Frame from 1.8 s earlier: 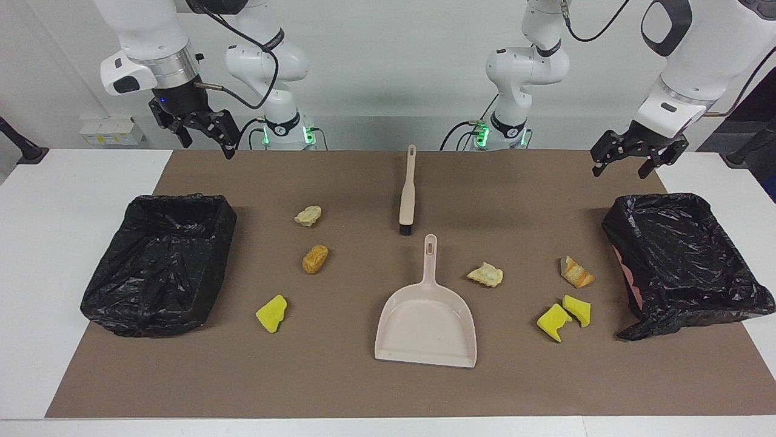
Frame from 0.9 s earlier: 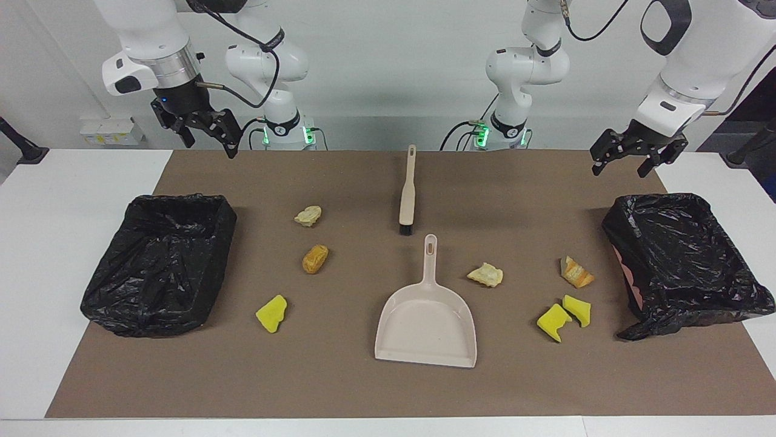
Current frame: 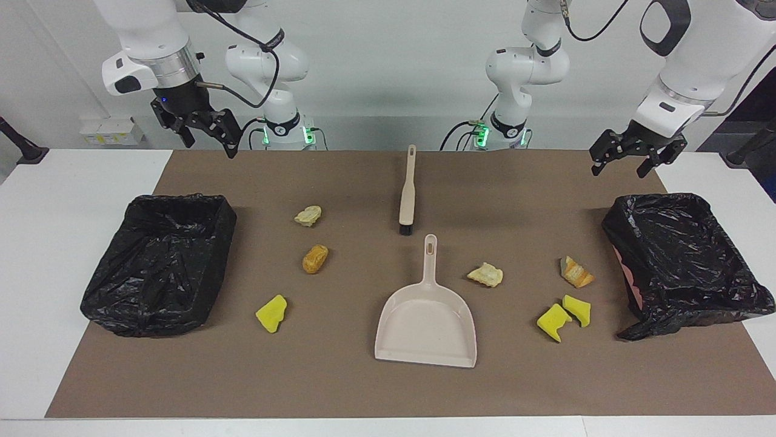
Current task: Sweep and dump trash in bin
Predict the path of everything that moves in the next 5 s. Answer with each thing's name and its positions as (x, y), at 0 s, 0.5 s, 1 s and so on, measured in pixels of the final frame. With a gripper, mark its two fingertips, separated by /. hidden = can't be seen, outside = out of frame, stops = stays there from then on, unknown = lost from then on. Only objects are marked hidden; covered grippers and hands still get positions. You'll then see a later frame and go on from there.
beige hand brush: (407, 194) (407, 194) (407, 194) (407, 194) (407, 194) hidden hidden hidden hidden hidden (466, 220)
robot's left gripper: (598, 172)/(640, 173) (571, 173)/(611, 176) (500, 183)/(537, 189) (444, 172)/(477, 179) (394, 162)/(422, 168) (400, 167)/(415, 170) (407, 172)/(415, 173) (408, 172)/(416, 173) (411, 172)/(419, 173) (415, 173)/(423, 173) (437, 179)/(445, 179)
robot's right gripper: (193, 146)/(232, 155) (194, 146)/(234, 155) (204, 157)/(245, 165) (266, 205)/(306, 213) (343, 237)/(381, 243) (388, 257)/(424, 260) (404, 270)/(439, 271) (412, 271)/(446, 270) (420, 275)/(434, 275) (416, 277)/(428, 277) (391, 274)/(403, 271)

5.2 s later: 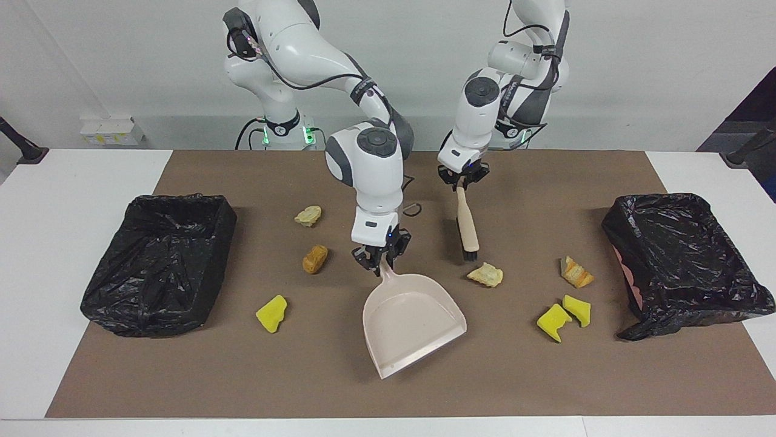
beige dustpan: (409, 314) (393, 293) (399, 266) (403, 255) stops
beige hand brush: (466, 220) (516, 235) (590, 255) (575, 274) (502, 267) (495, 266) (515, 272) (464, 257) (442, 243) (485, 253) (517, 282)
pale bread piece: (486, 276) (486, 276) (486, 276) (485, 275) (470, 272) (455, 273) (453, 274) (437, 275) (410, 267) stops
striped croissant piece: (576, 272) (576, 272) (576, 272) (565, 271) (499, 262) (471, 262) (470, 262) (442, 259) (407, 245) stops
larger yellow sponge piece: (553, 322) (553, 322) (553, 322) (547, 321) (504, 330) (497, 331) (496, 330) (489, 325) stops
smaller yellow sponge piece: (578, 310) (578, 310) (578, 310) (561, 308) (482, 301) (461, 296) (459, 296) (449, 295) (440, 291) (457, 293) (462, 293)
robot's left gripper: (454, 190)/(462, 189) (497, 197)/(506, 196) (570, 222)/(579, 220) (564, 240)/(573, 240) (499, 233)/(508, 235) (489, 228)/(498, 229) (510, 238)/(519, 238) (458, 221)/(466, 223) (440, 208)/(448, 211) (478, 211)/(487, 213) (521, 250)/(531, 251)
robot's right gripper: (379, 274)/(389, 269) (352, 267)/(359, 258) (358, 256)/(360, 247) (362, 248)/(364, 238) stops

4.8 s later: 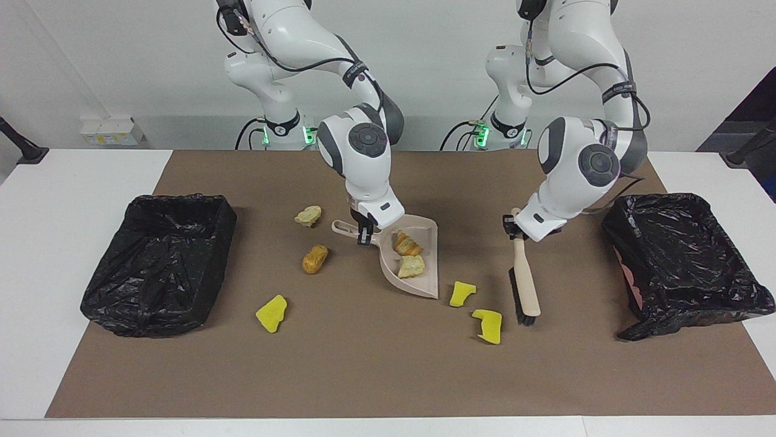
beige dustpan: (405, 252) (405, 252) (405, 252) (405, 252) (403, 252) (403, 251) (403, 251) (403, 251) (399, 252) (382, 252) (345, 242)
beige hand brush: (523, 277) (506, 293) (486, 285) (446, 243) (453, 235) (483, 260) (477, 269) (469, 248) (485, 250) (509, 252) (471, 231)
pale bread piece: (411, 266) (411, 266) (411, 266) (406, 263) (405, 262) (406, 262) (406, 262) (406, 262) (403, 263) (385, 263) (345, 254)
striped croissant piece: (407, 245) (407, 245) (407, 245) (403, 241) (404, 239) (405, 239) (405, 239) (405, 239) (402, 240) (387, 239) (352, 229)
larger yellow sponge piece: (489, 325) (483, 324) (464, 317) (453, 297) (452, 291) (454, 300) (447, 303) (447, 289) (426, 282) (404, 283) (363, 275)
smaller yellow sponge piece: (462, 293) (462, 293) (458, 289) (430, 257) (429, 253) (434, 257) (434, 257) (434, 257) (431, 258) (416, 259) (378, 247)
robot's left gripper: (510, 235)/(520, 236) (512, 259)/(521, 262) (481, 234)/(490, 238) (453, 201)/(461, 205) (459, 198)/(468, 200) (502, 234)/(512, 236) (481, 235)/(490, 239) (478, 200)/(487, 204) (490, 210)/(499, 213) (506, 218)/(515, 218) (452, 192)/(460, 192)
robot's right gripper: (366, 245)/(368, 235) (366, 245)/(368, 235) (366, 245)/(368, 235) (366, 244)/(368, 235) (365, 244)/(366, 234) (365, 244)/(366, 234) (365, 244)/(366, 234) (364, 244)/(366, 234) (363, 244)/(364, 234) (344, 245)/(346, 235) (282, 228)/(286, 218)

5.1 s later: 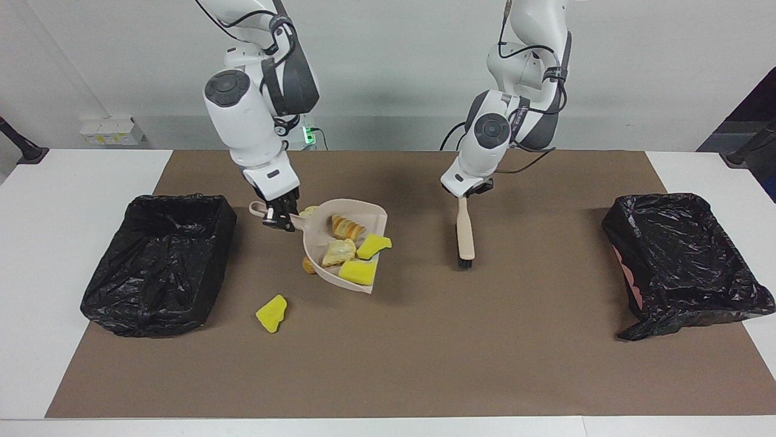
beige dustpan: (339, 240) (237, 231) (168, 219) (136, 211) (122, 216) (120, 223) (118, 222) (118, 218) (116, 212) (165, 230) (242, 252)
beige hand brush: (464, 227) (441, 203) stops
pale bread piece: (338, 252) (229, 243) (156, 229) (127, 220) (122, 226) (159, 247) (162, 248) (162, 249) (158, 251) hidden (154, 252)
striped croissant piece: (347, 227) (247, 218) (181, 206) (151, 198) (144, 204) (189, 226) (200, 227) (200, 227) (200, 227) hidden (200, 227)
larger yellow sponge piece: (356, 273) (243, 263) (167, 249) (137, 241) (130, 250) (155, 274) (156, 276) (159, 273) (161, 271) hidden (161, 271)
smaller yellow sponge piece: (372, 245) (267, 234) (196, 222) (166, 216) (160, 226) (184, 251) (187, 251) (186, 251) (185, 251) hidden (184, 251)
robot's left gripper: (447, 188)/(455, 188) (431, 174)/(439, 173) (445, 191)/(474, 189) (514, 204)/(548, 206) (585, 190)/(621, 193) (611, 158)/(654, 161) stops
robot's right gripper: (270, 226)/(275, 215) (183, 218)/(191, 208) (114, 202)/(123, 193) (79, 186)/(88, 177) (68, 187)/(79, 178) (67, 193)/(77, 184) (66, 190)/(75, 180) (67, 179)/(76, 168) (56, 172)/(66, 162) (106, 188)/(118, 179) (205, 204)/(219, 199)

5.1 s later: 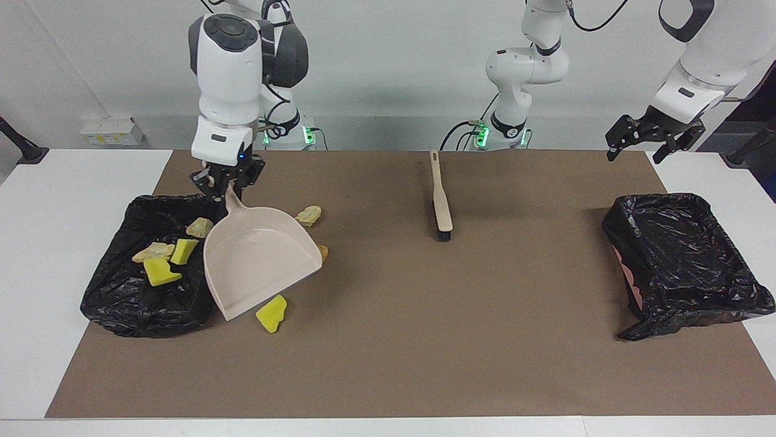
beige dustpan: (255, 255) (344, 276) (407, 291) (440, 299) (453, 304) stops
robot's left gripper: (613, 158)/(656, 159) (613, 157)/(656, 159) (613, 157)/(656, 159) (613, 157)/(656, 159) (613, 157)/(656, 159) (613, 157)/(656, 159) (613, 157)/(656, 159) (613, 157)/(656, 159) (609, 158)/(651, 160) (557, 190)/(598, 194) (482, 246)/(520, 250)
robot's right gripper: (223, 206)/(237, 201) (334, 223)/(348, 221) (398, 240)/(411, 240) (432, 252)/(444, 252) (440, 257)/(452, 256) (440, 260)/(452, 260) (439, 261)/(451, 260) (434, 263)/(456, 262) (428, 210)/(465, 207) (416, 161)/(448, 159) (418, 160)/(446, 157)

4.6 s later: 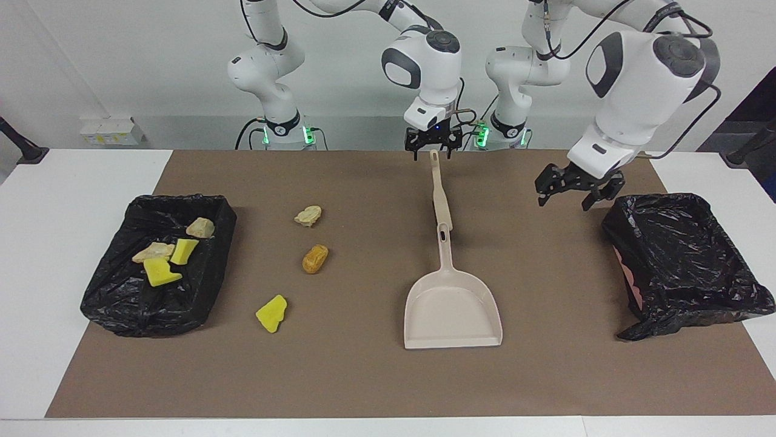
beige dustpan: (451, 305) (451, 305) (451, 305) (450, 305) (452, 306) (490, 309) (540, 300) (547, 284) (533, 270) (478, 258) (439, 251)
beige hand brush: (440, 200) (440, 200) (440, 200) (440, 200) (440, 200) (441, 200) (438, 204) (412, 218) (364, 239) (310, 253) (271, 259)
robot's left gripper: (542, 205)/(583, 209) (462, 252)/(498, 256) (435, 249)/(469, 252) (438, 248)/(457, 250) (446, 250)/(457, 251) (503, 248)/(515, 249) (555, 237)/(567, 242) (582, 231)/(592, 238) (568, 223)/(576, 232) (500, 224)/(505, 233) (490, 224)/(495, 234)
robot's right gripper: (417, 159)/(448, 157) (417, 160)/(445, 158) (421, 163)/(447, 160) (423, 170)/(445, 167) (424, 172)/(445, 169) (431, 173)/(438, 171) (429, 175)/(437, 174) (411, 188)/(420, 187) (351, 211)/(360, 213) (301, 219)/(310, 222) (286, 219)/(295, 222)

